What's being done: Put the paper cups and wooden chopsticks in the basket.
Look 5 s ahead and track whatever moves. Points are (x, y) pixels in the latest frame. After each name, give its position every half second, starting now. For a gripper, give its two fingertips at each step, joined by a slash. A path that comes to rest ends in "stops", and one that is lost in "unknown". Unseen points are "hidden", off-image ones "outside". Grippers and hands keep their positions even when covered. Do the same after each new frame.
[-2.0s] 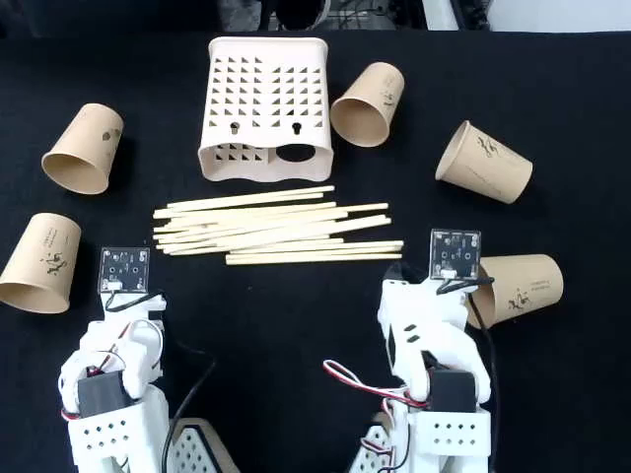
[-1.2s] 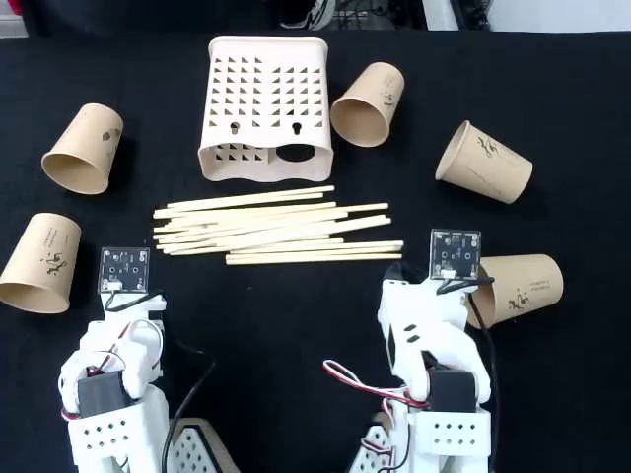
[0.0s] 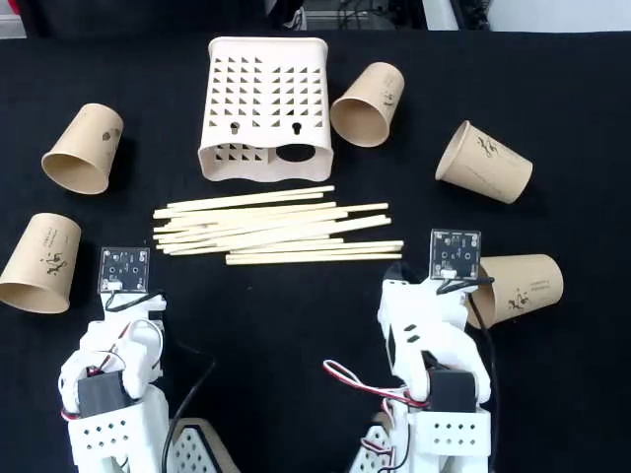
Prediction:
left gripper: (134, 296)/(142, 296) (134, 296)/(142, 296) (134, 296)/(142, 296) (134, 296)/(142, 296) (134, 269)/(164, 269) (133, 235)/(190, 235) (136, 207)/(213, 208) (153, 205)/(220, 207) (158, 180)/(217, 182) (171, 169)/(214, 170) (190, 167)/(209, 170)
right gripper: (408, 266)/(398, 264) (408, 266)/(398, 264) (408, 266)/(398, 264) (408, 266)/(398, 264) (408, 266)/(398, 264) (408, 266)/(398, 264) (410, 273)/(400, 271) (417, 307)/(407, 305) (418, 313)/(408, 312) stops

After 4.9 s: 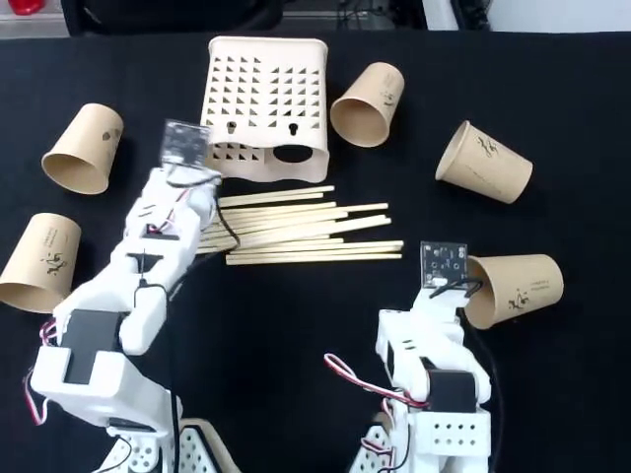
beige plastic basket: (264, 108) (264, 108) (264, 108) (262, 108) (261, 107) (259, 112) (257, 136) (255, 141) (259, 113) (259, 100) (257, 98)
left gripper: (190, 165)/(208, 168) (191, 177)/(212, 181) (187, 162)/(223, 170) (186, 155)/(217, 160) (184, 148)/(212, 149) (191, 151)/(201, 152) (185, 148)/(194, 148) (174, 133)/(184, 133) (179, 104)/(189, 103) (181, 88)/(191, 87) (181, 79)/(191, 78)

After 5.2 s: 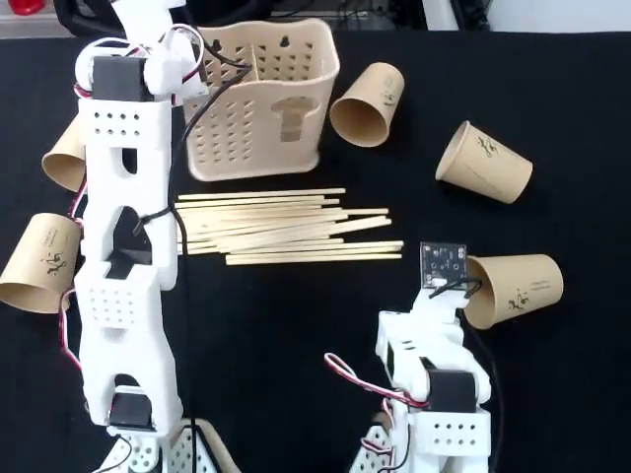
beige plastic basket: (256, 98) (258, 106) (261, 113) stops
left gripper: (181, 76)/(191, 75) (181, 84)/(191, 83) (180, 86)/(221, 83) (146, 80)/(214, 70) (107, 124)/(185, 110) (60, 245)/(122, 228) (33, 303)/(85, 279) (35, 281)/(84, 254) (39, 286)/(83, 270) (34, 290)/(83, 276) (15, 283)/(72, 266)

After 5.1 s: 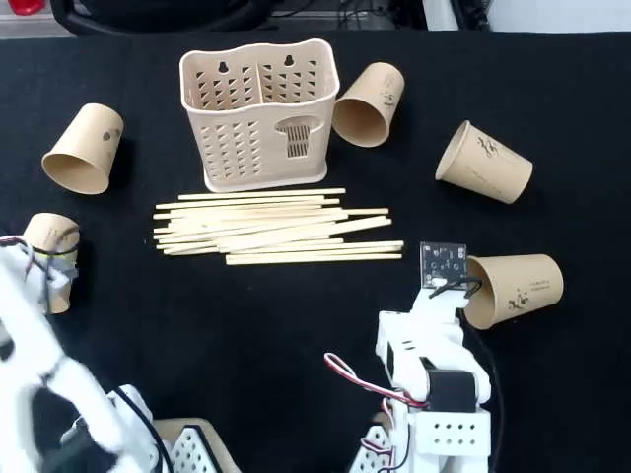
brown paper cup: (41, 265) (41, 265) (34, 264) (24, 263) (23, 266) (22, 268) (49, 234) (116, 144) (183, 53) (259, 37) (273, 53)
left gripper: (12, 282)/(70, 264) (8, 280)/(63, 254) (17, 278)/(57, 259) (23, 282)/(36, 271) (31, 281)/(43, 269) (39, 280)/(51, 267) (70, 247)/(83, 237) (137, 166)/(152, 163) (204, 85)/(221, 90) (266, 65)/(279, 73) (270, 72)/(282, 80)

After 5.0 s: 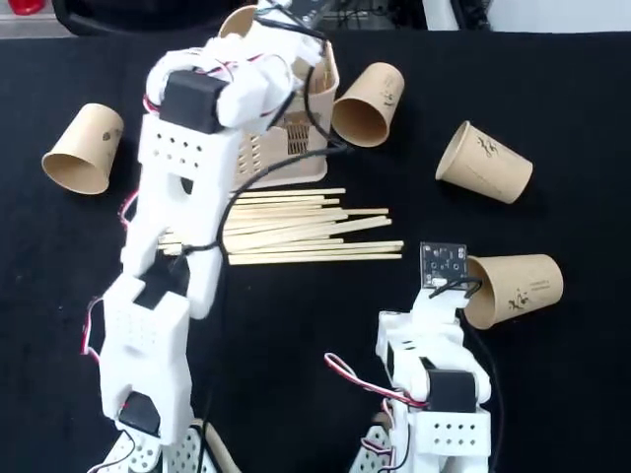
brown paper cup: (273, 53) (278, 61) (278, 61) (278, 61) (282, 64) (289, 77) (295, 88) stops
left gripper: (270, 72)/(282, 80) (262, 76)/(314, 89) (258, 42)/(343, 50) (243, 32)/(334, 36) (245, 43)/(325, 41) (279, 54)/(355, 57) (251, 58)/(327, 61) (85, 50)/(170, 42) (48, 153)/(130, 158) (21, 230)/(93, 237) (38, 207)/(83, 184)

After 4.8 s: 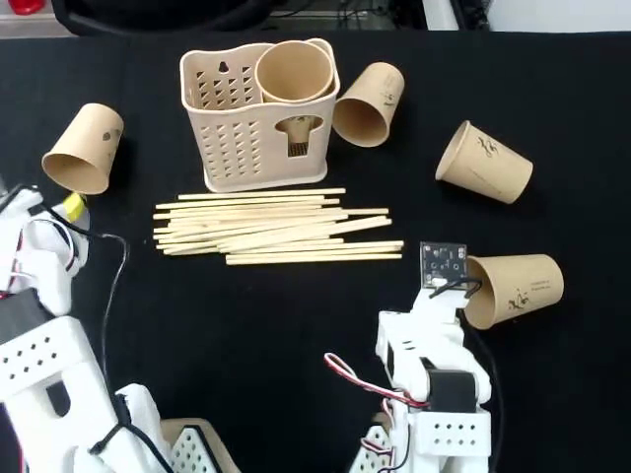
brown paper cup: (85, 150) (85, 150) (85, 150) (77, 146) hidden (77, 91) (208, 36) (280, 41) (268, 57) (294, 80) (294, 80)
left gripper: (32, 215)/(79, 194) (47, 194)/(90, 169) (63, 171)/(103, 151) (68, 164)/(80, 157) (69, 137)/(80, 133) (78, 110)/(90, 110) (186, 80)/(198, 82) (271, 80)/(286, 85) (262, 80)/(276, 86) (250, 74)/(299, 76) (204, 87)/(280, 96)

